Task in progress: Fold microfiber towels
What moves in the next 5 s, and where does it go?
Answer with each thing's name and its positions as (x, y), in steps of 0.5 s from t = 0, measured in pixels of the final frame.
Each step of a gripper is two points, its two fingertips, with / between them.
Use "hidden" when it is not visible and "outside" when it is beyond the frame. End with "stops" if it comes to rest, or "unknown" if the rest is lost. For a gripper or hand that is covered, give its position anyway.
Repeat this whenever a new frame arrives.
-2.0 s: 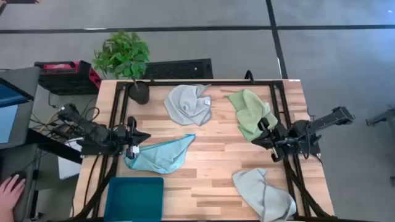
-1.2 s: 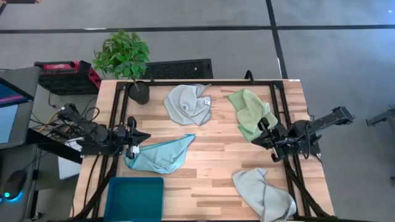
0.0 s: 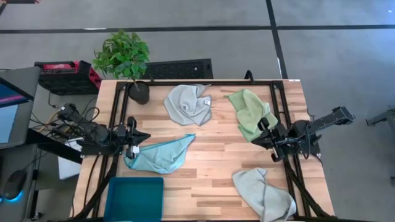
robot's left gripper: (151, 136)/(151, 136) (151, 136)/(151, 136) (151, 136)/(151, 136) (151, 136)/(151, 136) (147, 133)/(147, 133) (149, 124)/(149, 124) (151, 133)/(151, 133) stops
robot's right gripper: (252, 143)/(251, 141) (266, 154)/(265, 153) (265, 150)/(264, 148) (254, 151)/(253, 150) (242, 157)/(241, 155) (241, 158)/(240, 156) (222, 140)/(222, 139) (204, 135)/(204, 133) (194, 146)/(195, 140) (190, 138)/(191, 133) (194, 137)/(195, 132)

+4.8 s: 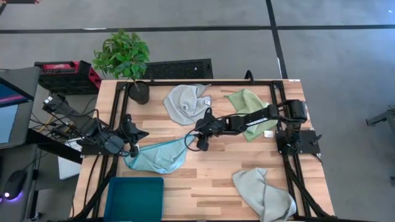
light blue microfiber towel: (161, 155) (161, 155) (161, 155) (161, 155) (161, 155) (161, 155) (162, 154) (174, 150) stops
robot's left gripper: (149, 134)/(149, 134) (149, 134)/(149, 134) (149, 134)/(150, 134) (150, 134)/(150, 134) (150, 134)/(150, 134) (150, 134)/(150, 134) (150, 135)/(150, 135) (152, 135)/(152, 135) (156, 140)/(157, 142) (170, 138)/(170, 141) (175, 140)/(174, 142)
robot's right gripper: (193, 136)/(195, 131) (194, 137)/(195, 132) (194, 136)/(195, 131) (194, 139)/(195, 135) (192, 139)/(193, 135) (190, 137)/(191, 136) (192, 135)/(192, 134) (204, 130)/(204, 130) stops

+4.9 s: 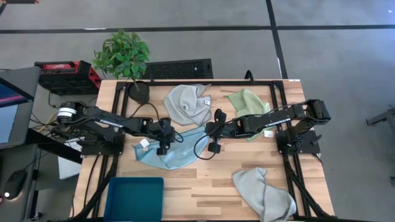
light blue microfiber towel: (173, 149) (173, 149) (172, 150) (171, 150) (170, 150) (169, 150) (170, 149) (177, 141) (187, 119) (197, 97) (197, 102)
robot's left gripper: (175, 138)/(175, 141) (170, 146)/(169, 149) (160, 148)/(159, 151) (156, 151)/(155, 154) (156, 151)/(155, 154) (153, 152)/(153, 155) (153, 151)/(153, 152) (155, 137)/(155, 137) (163, 104)/(163, 104) (166, 72)/(166, 72) (163, 102)/(163, 102)
robot's right gripper: (205, 132)/(205, 132) (205, 132)/(205, 132) (205, 132)/(205, 132) (205, 132)/(205, 132) (205, 132)/(205, 132) (205, 132)/(205, 132) (205, 130)/(206, 130) (212, 118)/(212, 118) (224, 92)/(224, 92) (236, 66)/(236, 66) (233, 100)/(233, 100)

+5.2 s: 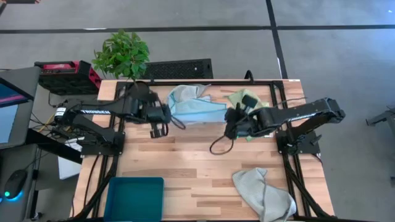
light blue microfiber towel: (196, 110) (192, 124) (185, 138) (185, 135) (185, 133) stops
robot's left gripper: (163, 115)/(163, 115) (158, 148)/(158, 148) (153, 167)/(153, 167) (155, 149)/(155, 149) (156, 134)/(156, 134) (157, 125)/(157, 125) (159, 120)/(159, 120) (158, 114)/(160, 119) (155, 135)/(155, 141) (153, 140)/(152, 146) (152, 140)/(152, 146)
robot's right gripper: (230, 110)/(230, 110) (228, 141)/(228, 141) (225, 158)/(226, 158) (223, 142)/(223, 142) (221, 128)/(221, 128) (222, 122)/(222, 122) (222, 120)/(223, 118) (220, 121)/(224, 115) (216, 141)/(218, 133) (210, 148)/(210, 140) (210, 146)/(209, 139)

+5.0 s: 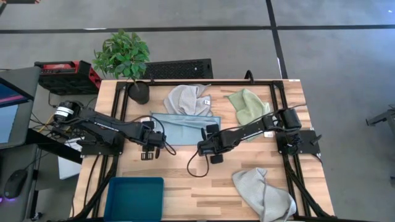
light blue microfiber towel: (184, 129) (185, 130) (185, 130) (180, 130) (173, 131) (168, 131) (165, 130) stops
robot's left gripper: (152, 140)/(152, 146) (153, 140)/(152, 146) (153, 139)/(153, 144) (153, 138)/(154, 144) (151, 138)/(152, 143) (148, 135)/(149, 141) (146, 133)/(147, 138) stops
robot's right gripper: (210, 146)/(209, 139) (214, 141)/(213, 139) (214, 136)/(214, 136) (198, 130)/(198, 130) (181, 128)/(181, 128) (172, 127)/(172, 126) (161, 124)/(161, 124) (160, 112)/(160, 112) (161, 105)/(161, 104) (159, 114)/(159, 114) (160, 121)/(160, 119)

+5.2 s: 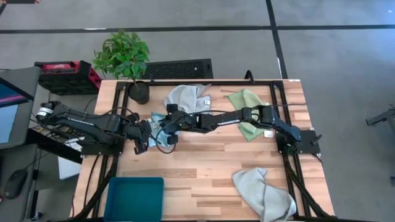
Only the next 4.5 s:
robot's left gripper: (145, 133)/(147, 138) (145, 133)/(147, 138) (148, 137)/(149, 142) (154, 137)/(155, 142) (150, 133)/(151, 139) (150, 135)/(150, 137) (149, 133)/(149, 133) (149, 138)/(149, 138) (150, 137)/(150, 139) (144, 135)/(144, 140)
robot's right gripper: (159, 124)/(159, 120) (160, 127)/(160, 118) (171, 131)/(171, 122) (173, 135)/(173, 126) (176, 136)/(175, 127) (176, 136)/(175, 127) (178, 135)/(178, 125) (184, 138)/(184, 128) (184, 138)/(184, 129) (188, 137)/(187, 127)

